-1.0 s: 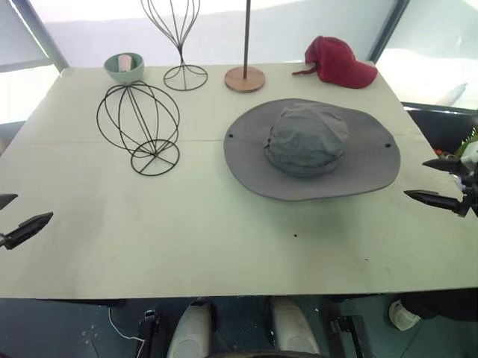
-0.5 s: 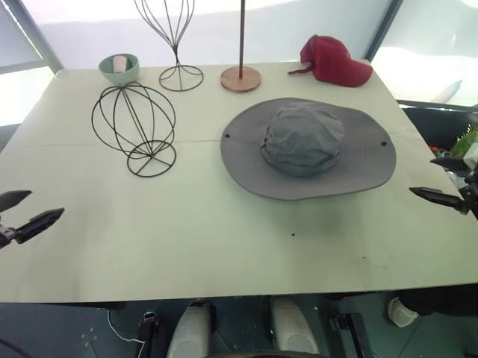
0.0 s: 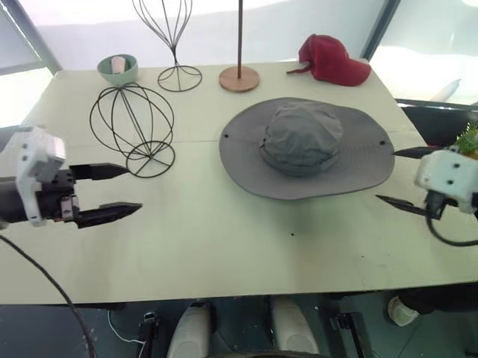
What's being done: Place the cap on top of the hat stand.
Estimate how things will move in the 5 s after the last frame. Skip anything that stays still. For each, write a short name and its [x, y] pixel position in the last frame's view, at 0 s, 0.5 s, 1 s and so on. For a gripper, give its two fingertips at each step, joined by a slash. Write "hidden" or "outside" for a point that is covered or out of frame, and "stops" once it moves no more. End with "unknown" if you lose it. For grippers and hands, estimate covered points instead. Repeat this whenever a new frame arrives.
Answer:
gray wide-brimmed hat: [309, 148] [304, 142] [298, 135] [247, 102] [148, 37] [108, 104] [101, 117] [101, 122] [100, 132] [101, 137] [106, 142]
left gripper: [129, 170]/[143, 205] [151, 166]/[163, 201] [162, 162]/[173, 197] [124, 159]/[144, 187] [28, 153]/[63, 169] outside outside outside outside outside outside
right gripper: [393, 154]/[376, 195] [357, 163]/[346, 191] [329, 172]/[323, 184] [278, 140]/[276, 143] [199, 59]/[201, 63] [163, 115]/[165, 117] [161, 130]/[163, 132] [164, 130]/[169, 140] [165, 128]/[175, 151] [166, 139]/[175, 154] [170, 144]/[176, 151]

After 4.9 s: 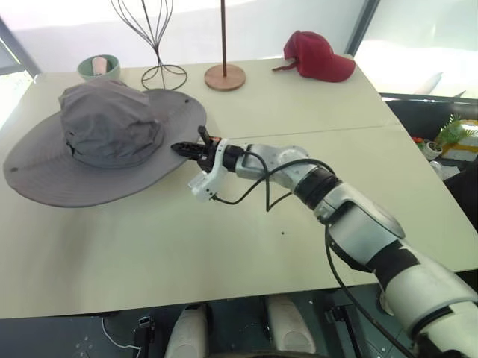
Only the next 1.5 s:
right gripper: [170, 146]/[173, 150] [169, 136]/[184, 157] [233, 116]/[236, 149] [283, 87]/[278, 123]

